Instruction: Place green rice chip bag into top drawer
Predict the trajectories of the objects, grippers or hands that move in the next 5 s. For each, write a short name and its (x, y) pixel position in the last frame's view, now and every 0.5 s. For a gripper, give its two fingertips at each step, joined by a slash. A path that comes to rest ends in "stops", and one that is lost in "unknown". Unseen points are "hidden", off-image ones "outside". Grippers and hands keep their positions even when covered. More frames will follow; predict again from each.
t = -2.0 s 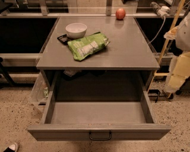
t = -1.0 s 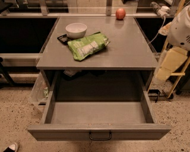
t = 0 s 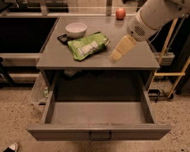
robot gripper with yellow fingers: (112, 61)/(128, 26) (100, 54)/(118, 24) (99, 53)/(118, 23) (95, 50)/(115, 23) (87, 45)/(108, 23) (81, 40)/(103, 22) (75, 39)/(98, 23) (72, 41)/(95, 24) (69, 44)/(94, 26) (70, 48)/(94, 29) (71, 50)/(95, 31)

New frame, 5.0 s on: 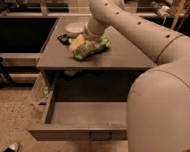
robot gripper with yellow fingers: (71, 50)/(95, 31) (75, 47)/(100, 31) (77, 44)/(103, 31) (77, 43)/(105, 33) (77, 43)/(107, 35) (77, 44)/(108, 37) (78, 45)/(108, 38) (79, 46)/(106, 40) (80, 47)/(101, 40) (81, 47)/(100, 40) (81, 48)/(99, 41)

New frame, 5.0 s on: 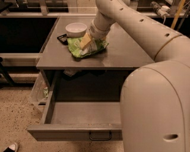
green rice chip bag: (87, 46) (91, 48) (95, 50) (98, 53) (101, 59) (98, 66) (94, 73) (88, 82) (83, 96) (81, 102) (82, 105)
robot gripper with yellow fingers: (81, 48)/(99, 41) (85, 50)/(102, 42) (90, 51)/(104, 42) (94, 54)/(107, 44) (98, 61)/(110, 49) (96, 68)/(107, 54) (94, 75)/(105, 59) (88, 85)/(99, 69) (81, 98)/(92, 84) (79, 103)/(90, 90) (79, 106)/(90, 95)

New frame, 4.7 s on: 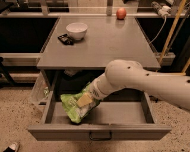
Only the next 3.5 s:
green rice chip bag: (81, 104) (83, 106) (83, 107) (86, 104) (88, 104) stops
robot gripper with yellow fingers: (78, 104)/(89, 92) (79, 106)/(91, 96) (79, 107)/(92, 97) (81, 103)/(95, 94) (82, 101)/(100, 91) (81, 101)/(102, 88) (84, 100)/(106, 85) (89, 99)/(110, 82)

